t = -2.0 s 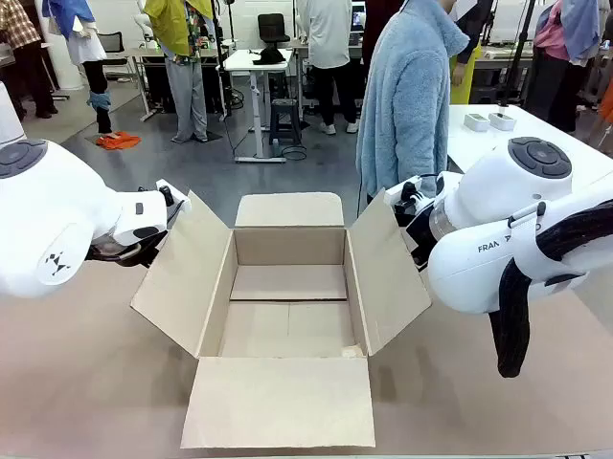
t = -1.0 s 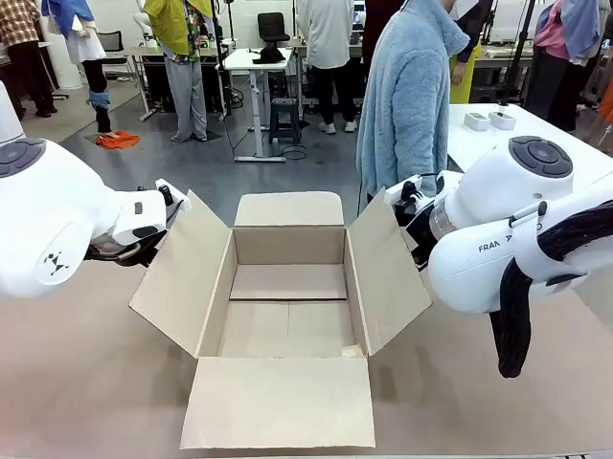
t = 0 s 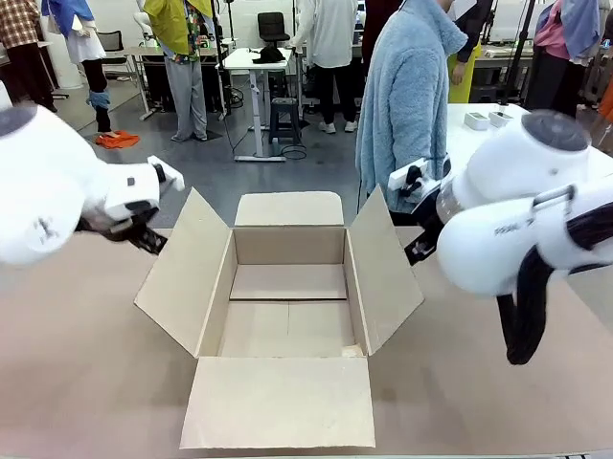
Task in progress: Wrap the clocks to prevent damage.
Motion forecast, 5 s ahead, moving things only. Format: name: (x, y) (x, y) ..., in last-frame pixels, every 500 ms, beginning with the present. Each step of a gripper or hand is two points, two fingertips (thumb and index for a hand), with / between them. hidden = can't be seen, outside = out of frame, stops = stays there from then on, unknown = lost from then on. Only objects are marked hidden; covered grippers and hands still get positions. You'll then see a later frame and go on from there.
small white clock: (476, 121) hidden hidden hidden hidden hidden hidden hidden hidden (518, 147) (517, 147)
small white clock: (502, 120) hidden hidden hidden (502, 120) (502, 120) hidden hidden hidden (502, 120) (532, 133)
hand on the left: outside outside outside outside (504, 112)/(512, 114) (504, 113)/(512, 115) (508, 121)/(516, 123) (513, 132)/(522, 135) (516, 142)/(526, 145) (512, 142)/(522, 149) (498, 142)/(502, 147)
hand on the right: outside outside outside outside outside outside outside outside (498, 115)/(508, 114) (495, 119)/(508, 114) (525, 130)/(544, 127)
robot's left gripper: (176, 261)/(144, 242) (142, 171)/(107, 151) (137, 164)/(101, 144) (139, 162)/(115, 147) (95, 144)/(99, 134) (66, 120)/(78, 114) (61, 125)/(74, 119) (73, 126)/(80, 122) (81, 122)/(85, 119) (81, 125)/(82, 124) (77, 123)/(77, 123)
robot's right gripper: (432, 244)/(399, 266) (482, 177)/(441, 205) (486, 168)/(443, 196) (480, 153)/(447, 180) (484, 138)/(478, 154) (507, 148)/(516, 154) (510, 155)/(517, 160) (505, 159)/(509, 162) (504, 165)/(506, 167) stops

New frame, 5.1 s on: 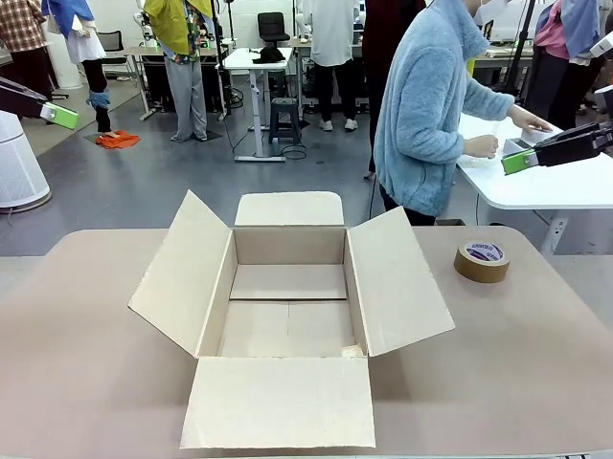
small white clock: (538, 136) (544, 151) hidden hidden hidden hidden hidden hidden hidden hidden hidden
hand on the right: (531, 132)/(552, 130) (526, 137)/(542, 136) outside outside outside outside outside outside outside outside (513, 116)/(523, 119)
robot's left gripper: (77, 123)/(77, 123) (111, 127)/(111, 127) (167, 190)/(167, 190) (169, 228)/(169, 228) (172, 229)/(172, 228) (190, 253)/(190, 252) (187, 258)/(187, 258) (169, 258)/(169, 258) (173, 280)/(172, 280) stops
robot's right gripper: (505, 168)/(505, 168) (452, 184)/(452, 184) (390, 240)/(390, 240) (397, 259)/(397, 259) (398, 259)/(397, 259) (392, 281)/(392, 281) (399, 281)/(399, 281) (403, 285)/(402, 286) (404, 289)/(403, 289) stops

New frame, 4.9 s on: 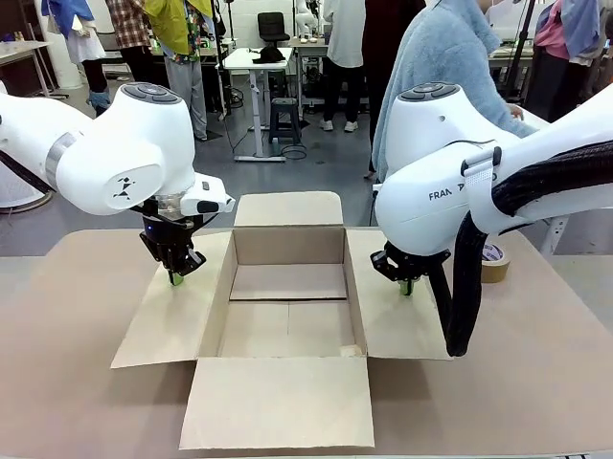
hand on the right: (513, 116)/(523, 119) outside outside (506, 111)/(513, 107) (501, 114)/(509, 111) (495, 118)/(504, 115) (489, 121)/(499, 120) outside outside outside outside

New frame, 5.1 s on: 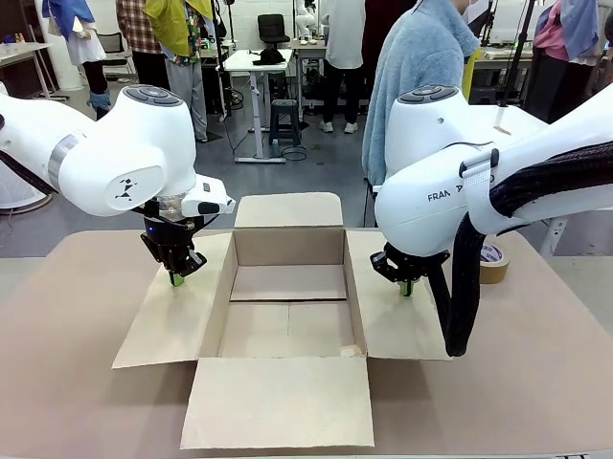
hand on the right: outside outside outside outside (486, 112)/(501, 109) (496, 123)/(511, 124) (506, 134)/(519, 138) (500, 130)/(511, 129) outside outside outside

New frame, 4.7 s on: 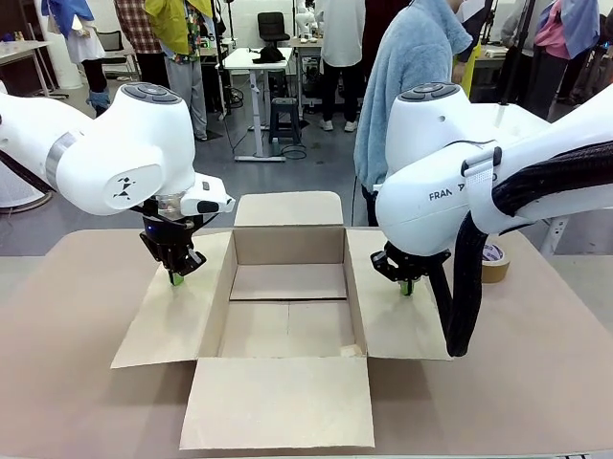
bubble wrap bundle: hidden hidden hidden hidden hidden (378, 160) (321, 171) (304, 200) (287, 229) (282, 271) (284, 301)
hand on the left: outside outside outside outside outside (369, 145)/(370, 158) (305, 154)/(292, 171) (286, 176)/(269, 200) (266, 199)/(247, 229) (259, 246)/(241, 274) (256, 243)/(247, 264)
hand on the right: outside outside outside outside outside outside (343, 154)/(355, 176) (328, 177)/(344, 202) (313, 200)/(333, 229) (304, 240)/(326, 270) (319, 224)/(337, 248)

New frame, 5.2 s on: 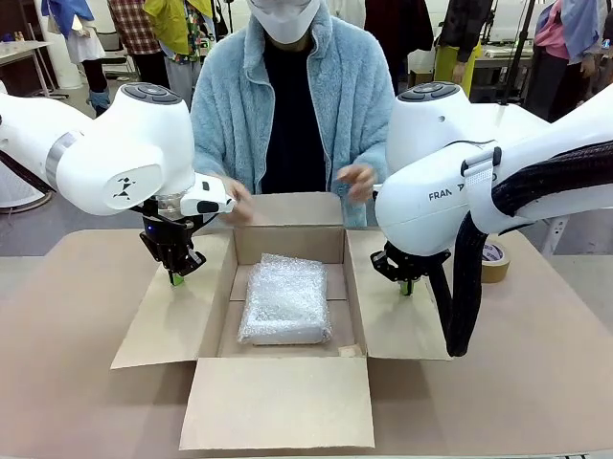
robot's left gripper: (177, 281)/(177, 281) (178, 278)/(178, 278) (129, 240)/(129, 240) (92, 229)/(92, 229) (89, 247)/(89, 247) (18, 256)/(18, 256) (17, 258)/(17, 258) (22, 256)/(22, 256) (13, 251)/(14, 251) (9, 244)/(9, 244) (12, 251)/(12, 251)
robot's right gripper: (406, 290)/(406, 290) (406, 287)/(406, 287) (455, 244)/(455, 244) (502, 229)/(502, 230) (493, 234)/(493, 235) (517, 258)/(517, 258) (515, 256)/(515, 257) (504, 240)/(504, 240) (530, 253)/(530, 253) (550, 268)/(551, 268) (549, 274)/(549, 275)

